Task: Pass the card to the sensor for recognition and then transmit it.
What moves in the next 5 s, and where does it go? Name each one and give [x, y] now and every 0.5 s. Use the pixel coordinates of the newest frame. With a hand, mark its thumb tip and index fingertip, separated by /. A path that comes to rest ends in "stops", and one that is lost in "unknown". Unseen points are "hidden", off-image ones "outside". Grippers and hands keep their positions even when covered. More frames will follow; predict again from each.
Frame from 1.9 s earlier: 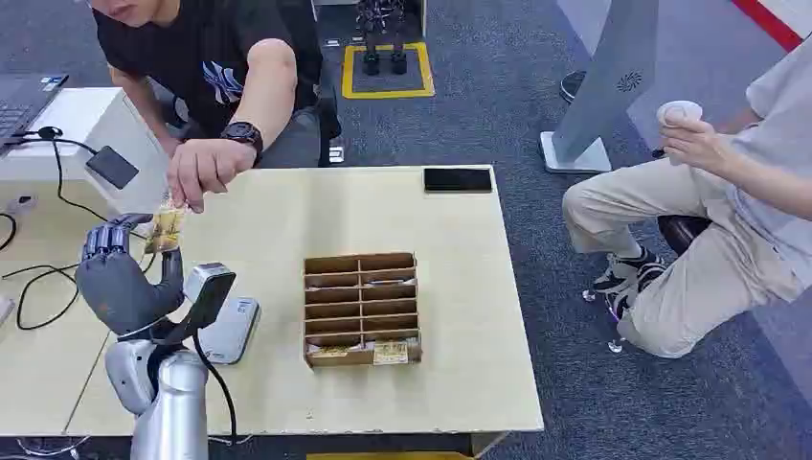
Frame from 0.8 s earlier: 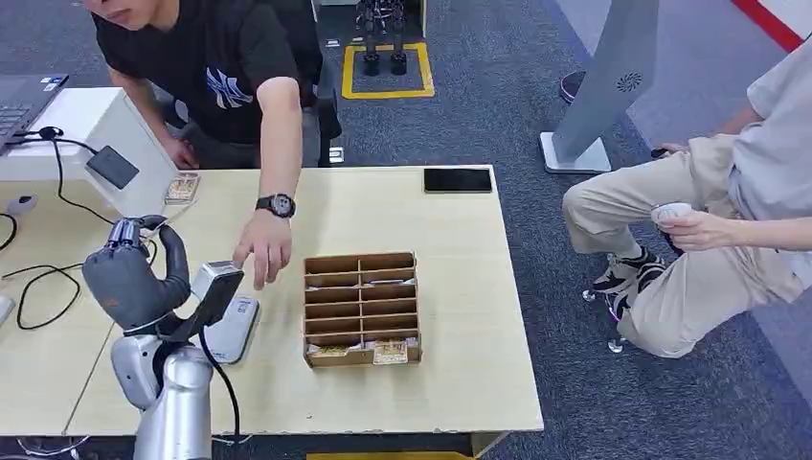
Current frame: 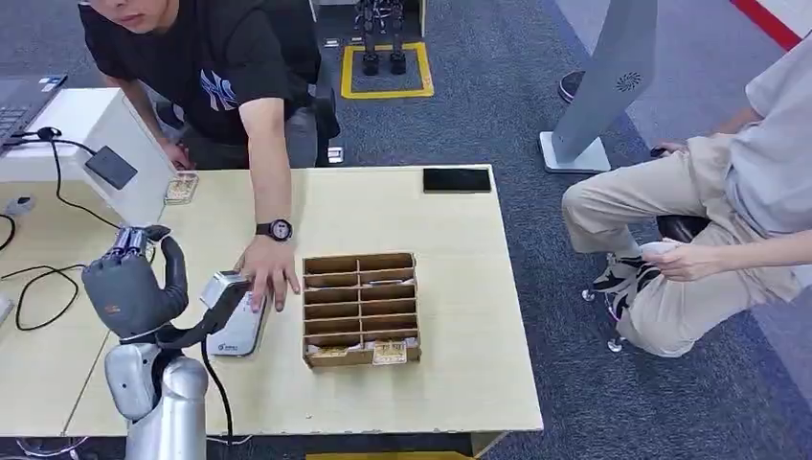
yellow printed card: [157, 244] [184, 301] [206, 310] [227, 319] [249, 328] [253, 296] [256, 263] [260, 231] [257, 221] [252, 213] [250, 198]
white handheld controller: [665, 253] [661, 249] [674, 223] [686, 197] [699, 172] [689, 145] [679, 118] [669, 91] [650, 103] [640, 110] [648, 108]
left robot hand: [167, 239]/[164, 230] [179, 311]/[173, 301] [200, 322]/[195, 312] [222, 333]/[218, 322] [244, 343]/[241, 333] [248, 310]/[242, 301] [252, 276]/[243, 269] [256, 243]/[244, 236] [258, 234]/[242, 227] [257, 225]/[238, 220] [252, 216]/[223, 209]
middle human hand with wristwatch: [235, 281]/[255, 310] [228, 280]/[227, 299] [228, 279]/[225, 298] [228, 279]/[224, 298] [227, 278]/[222, 297] [234, 276]/[232, 297] [241, 273]/[241, 297] [247, 271]/[251, 297] [264, 226]/[265, 244] [266, 205]/[266, 218] [262, 189]/[262, 202]
human hand on the right: [669, 243]/[643, 258] [665, 238]/[639, 252] [677, 214]/[652, 222] [688, 191]/[664, 193] [700, 168]/[676, 164] [691, 138]/[665, 139] [682, 108]/[653, 115] [672, 78]/[642, 90] [650, 86]/[624, 103] [639, 90]/[611, 114] [649, 89]/[617, 115]

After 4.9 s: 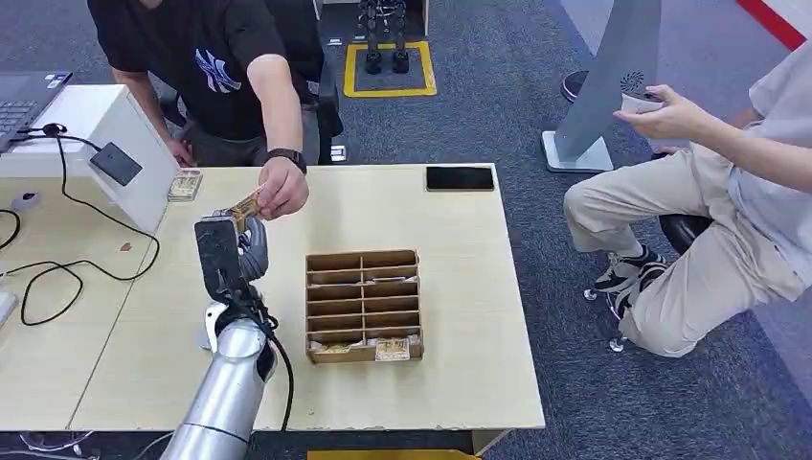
yellow printed card: [245, 207] [272, 163] hidden hidden hidden [230, 192] [230, 192] [230, 192] hidden hidden [184, 188]
stack of cards: [183, 187] [183, 187] [183, 187] [182, 182] [181, 183] [175, 156] [130, 104] [75, 95] stops
white handheld controller: [646, 108] [655, 109] [703, 108] [779, 118] hidden hidden [805, 117] [797, 122] [779, 127] [765, 131] [757, 137]
left robot hand: [251, 220]/[230, 213] [256, 202]/[195, 189] [232, 194]/[183, 188] [219, 219]/[147, 211] [225, 247]/[136, 220] [230, 267]/[130, 224] [241, 288]/[141, 224] [301, 346]/[235, 248] [367, 398]/[358, 297] [370, 388]/[379, 311] [366, 370]/[376, 304]
middle human hand with wristwatch: [260, 200]/[259, 212] [272, 145]/[275, 160] [171, 178]/[175, 194] [177, 164]/[170, 189] [174, 177]/[172, 197] [166, 154]/[165, 162] [120, 92]/[105, 94] [121, 117]/[108, 132] [188, 170]/[196, 205] [170, 162]/[171, 199] [224, 204]/[228, 218]
human hand on the right: [647, 89]/[615, 114] [655, 90]/[623, 116] [704, 90]/[676, 107] [784, 105]/[761, 105] [806, 117]/[794, 120] [810, 116]/[804, 119] [810, 106]/[799, 102] [802, 111]/[785, 109] [782, 116]/[760, 115] [768, 118]/[744, 116] [760, 119]/[737, 120]

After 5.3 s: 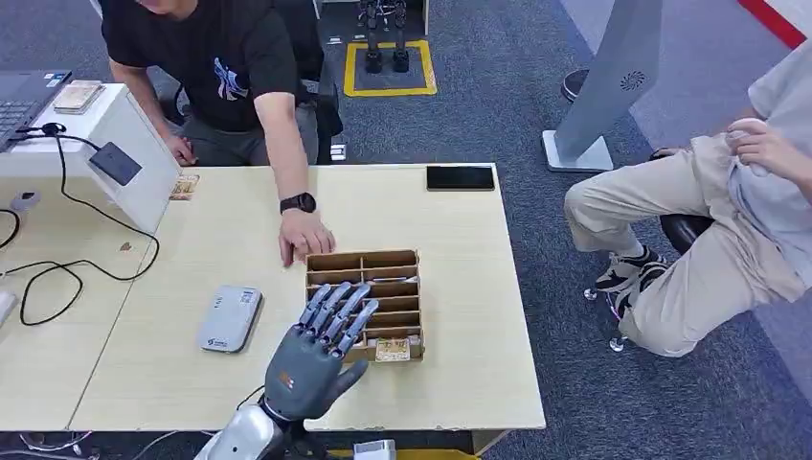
yellow printed card: hidden hidden hidden [351, 346] [351, 346] [351, 346] [351, 346] [351, 345] [352, 344] [355, 344] [347, 305]
brown divided organizer box: [363, 308] [369, 308] [380, 306] stops
white handheld controller: [751, 142] [744, 147] [728, 159] [718, 164] [713, 163] [708, 161] [704, 158] [703, 156] [709, 147] [727, 122] [758, 54]
left robot hand: [365, 363]/[377, 304] [367, 365]/[381, 307] [359, 360]/[376, 302] [348, 360]/[368, 302] [346, 372]/[370, 316] [345, 378]/[370, 321] [346, 373]/[367, 325] [348, 351]/[355, 339] [352, 348]/[361, 336] [357, 348]/[364, 337] [336, 308]/[331, 295]
middle human hand with wristwatch: [287, 260]/[302, 259] [312, 286]/[332, 271] [320, 282]/[343, 270] [324, 280]/[345, 268] [324, 280]/[345, 268] [324, 280]/[345, 268] [324, 280]/[345, 268] [324, 280]/[345, 268] [324, 280]/[345, 268] [324, 280]/[345, 268] [318, 272]/[339, 267]
human hand on the right: [754, 123]/[728, 128] [747, 129]/[720, 136] [731, 143]/[706, 151] [723, 150]/[697, 159] [719, 151]/[693, 159] [712, 148]/[687, 156] [706, 144]/[681, 151] [706, 142]/[681, 148] [713, 133]/[688, 139] [733, 105]/[707, 108] [766, 35]/[738, 34]

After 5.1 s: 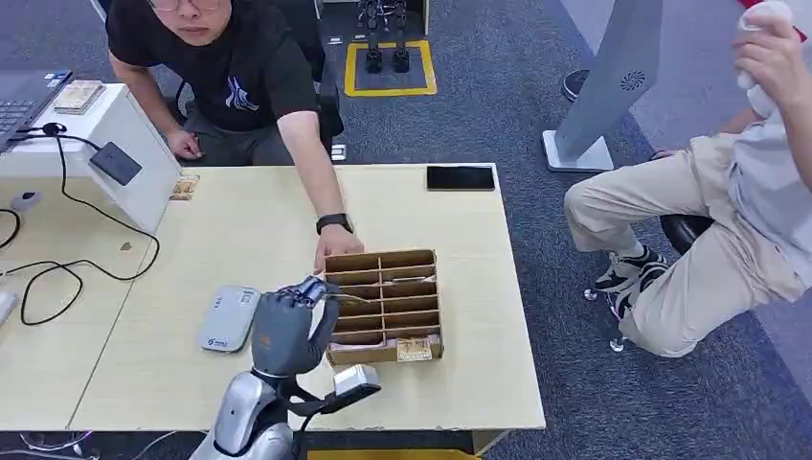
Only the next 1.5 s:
yellow printed card: [345, 297] [302, 229] [250, 126] [240, 130]
white handheld controller: [764, 41] [689, 25] [628, 58] [622, 61]
left robot hand: [332, 300]/[325, 287] [287, 233]/[289, 221] [244, 131]/[240, 118] [233, 136]/[230, 122]
middle human hand with wristwatch: [317, 271]/[337, 267] [324, 231]/[343, 250] [263, 119]/[260, 132] [252, 132]/[245, 142]
human hand on the right: [773, 20]/[745, 19] [697, 5]/[670, 6] [631, 39]/[604, 46] [625, 38]/[599, 38]

